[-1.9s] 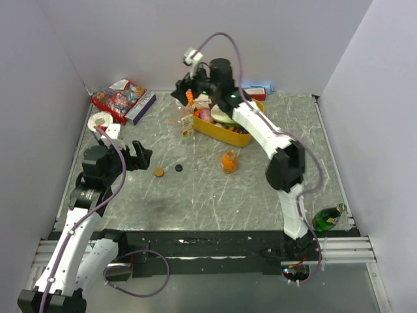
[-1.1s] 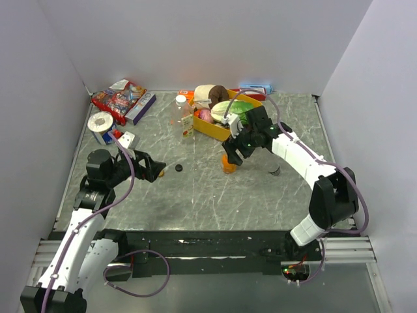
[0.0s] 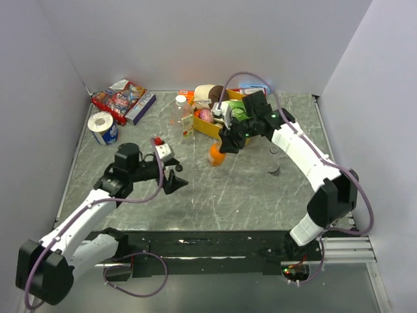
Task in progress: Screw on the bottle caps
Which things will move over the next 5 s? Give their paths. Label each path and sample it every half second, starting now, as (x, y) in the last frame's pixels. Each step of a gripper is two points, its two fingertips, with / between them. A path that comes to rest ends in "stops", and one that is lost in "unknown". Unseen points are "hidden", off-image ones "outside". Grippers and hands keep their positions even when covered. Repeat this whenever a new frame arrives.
orange juice bottle: (217, 154) (199, 163) (193, 162) (192, 163) (161, 149) (106, 122) (107, 126) (111, 130) (114, 132) (116, 134) (117, 134)
robot's left gripper: (179, 163)/(187, 182) (195, 155)/(204, 176) (197, 156)/(205, 177) (199, 160)/(204, 176) (168, 147)/(178, 160) (108, 115)/(127, 119) (114, 123)/(132, 127) (118, 128)/(135, 132) (120, 131)/(137, 135) (122, 134)/(139, 137) (124, 135)/(140, 139)
robot's right gripper: (220, 151)/(222, 144) (205, 162)/(204, 152) (199, 161)/(197, 151) (197, 161)/(196, 152) (207, 127)/(209, 108) (169, 160)/(167, 145) (158, 163)/(162, 149) (148, 172)/(156, 157) (151, 175)/(160, 163) stops

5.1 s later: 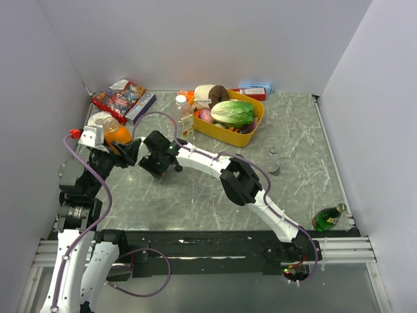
orange juice bottle: (117, 134) (119, 135) (133, 129) (153, 139) (173, 161) (192, 184) (191, 185) (190, 185) (191, 183) (188, 178) (185, 173)
robot's left gripper: (124, 135)/(140, 139) (125, 136)/(141, 139) (133, 131)/(148, 136) (176, 150)/(182, 164) (197, 179)/(196, 197) (199, 177)/(200, 194) (199, 176)/(200, 194) (198, 177)/(200, 195) (196, 176)/(199, 193) (193, 173)/(199, 188) (187, 166)/(196, 179)
robot's right gripper: (154, 177)/(161, 166) (157, 177)/(162, 169) (172, 175)/(175, 167) (217, 153)/(216, 139) (220, 182)/(214, 170) (206, 184)/(199, 174) (203, 186)/(195, 177) (201, 186)/(193, 177) (199, 185)/(192, 175) (194, 177)/(190, 166) (184, 168)/(184, 158)

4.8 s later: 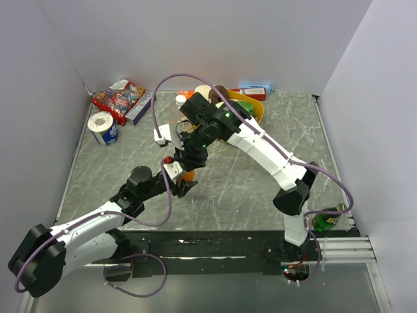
orange juice bottle: (186, 174) (183, 172) (185, 183) (189, 188) (189, 186) (187, 182) (188, 177) (186, 177) (185, 177) (187, 182) (188, 185)
orange bottle cap: hidden hidden (189, 179) (194, 188) (194, 186) hidden hidden hidden (188, 168) hidden hidden
robot's left gripper: (190, 167)/(198, 181) (187, 165)/(196, 178) (192, 176)/(196, 193) (194, 181)/(193, 199) (195, 173)/(196, 191) (194, 171)/(196, 189) (191, 166)/(199, 179) (191, 163)/(200, 175) (188, 176)/(193, 192) (192, 175)/(194, 193) (193, 175)/(195, 193)
robot's right gripper: (186, 171)/(185, 161) (185, 172)/(187, 151) (222, 183)/(217, 153) (195, 181)/(182, 162) (196, 188)/(181, 170) (194, 185)/(186, 174) (192, 168)/(191, 156) (186, 166)/(187, 147) (220, 186)/(212, 162) (205, 191)/(192, 173) (201, 188)/(190, 173)

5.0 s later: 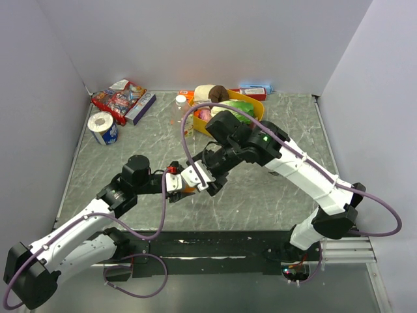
orange juice bottle: (188, 185) (188, 185) (188, 183) (189, 169) (188, 170) (194, 179) (194, 181) (194, 181) (194, 179) (194, 169) (192, 162)
orange bottle cap: hidden hidden hidden hidden (193, 162) (203, 175) hidden hidden hidden hidden hidden
robot's left gripper: (193, 175)/(195, 193) (193, 175)/(195, 193) (193, 171)/(197, 189) (185, 161)/(195, 173) (189, 170)/(196, 185) (196, 176)/(197, 193) (197, 177)/(197, 194) (197, 176)/(197, 193) (197, 174)/(198, 192) (195, 167)/(202, 180) (194, 161)/(203, 173)
robot's right gripper: (201, 188)/(190, 173) (201, 188)/(190, 175) (197, 183)/(190, 173) (189, 156)/(190, 149) (211, 165)/(209, 146) (215, 185)/(202, 165) (211, 189)/(197, 170) (207, 187)/(196, 172) (202, 184)/(194, 173) (195, 168)/(191, 157) (192, 158)/(191, 142)

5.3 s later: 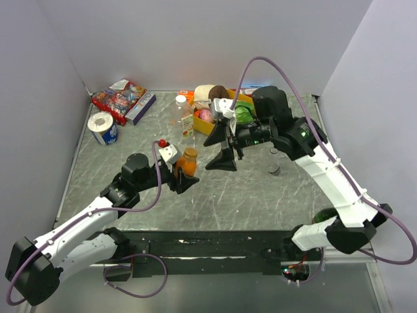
orange juice bottle: (187, 163) (189, 161) (189, 155) (190, 151) (193, 145) (199, 137) (200, 139) (198, 143) (195, 142) (192, 138) (195, 140)
orange bottle cap: (190, 152) (194, 151) (195, 144) (194, 139) (194, 132) hidden hidden hidden hidden hidden hidden
robot's left gripper: (191, 167)/(199, 179) (195, 161)/(200, 177) (197, 155)/(203, 171) (198, 150)/(204, 167) (199, 147)/(206, 162) (199, 134)/(212, 145) (191, 137)/(210, 152) (161, 160)/(180, 171) (131, 155)/(153, 159) (129, 154)/(151, 158) (128, 153)/(150, 156)
robot's right gripper: (205, 166)/(204, 144) (195, 157)/(192, 138) (192, 154)/(186, 135) (189, 149)/(184, 134) (185, 142)/(183, 132) (183, 130)/(186, 120) (184, 134)/(187, 125) (190, 133)/(193, 123) (183, 137)/(185, 129) stops

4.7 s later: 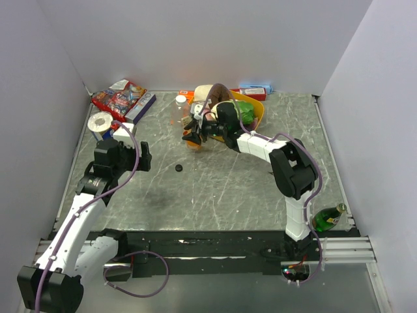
orange juice bottle: (194, 138) (198, 143) (201, 145) stops
small clear bottle: (274, 161) (274, 161) (274, 161) (274, 161) (274, 161) (274, 161) (274, 161) (274, 161) (273, 161) (261, 160) (225, 165)
robot's left gripper: (128, 153)/(150, 156) (128, 152)/(150, 155) (127, 151)/(150, 153) (128, 151)/(150, 154) (133, 149)/(154, 154) (158, 142)/(174, 153) (169, 144)/(184, 156) (169, 143)/(184, 155) (169, 143)/(184, 155) (188, 152)/(198, 171) (208, 149)/(215, 171)
robot's right gripper: (183, 137)/(185, 129) (186, 140)/(188, 132) (189, 146)/(191, 138) (188, 146)/(191, 135) (189, 139)/(194, 123) (241, 129)/(254, 112) (271, 158)/(283, 148) (270, 154)/(281, 146) (270, 151)/(275, 147) (252, 150)/(255, 144) (227, 161)/(227, 152)

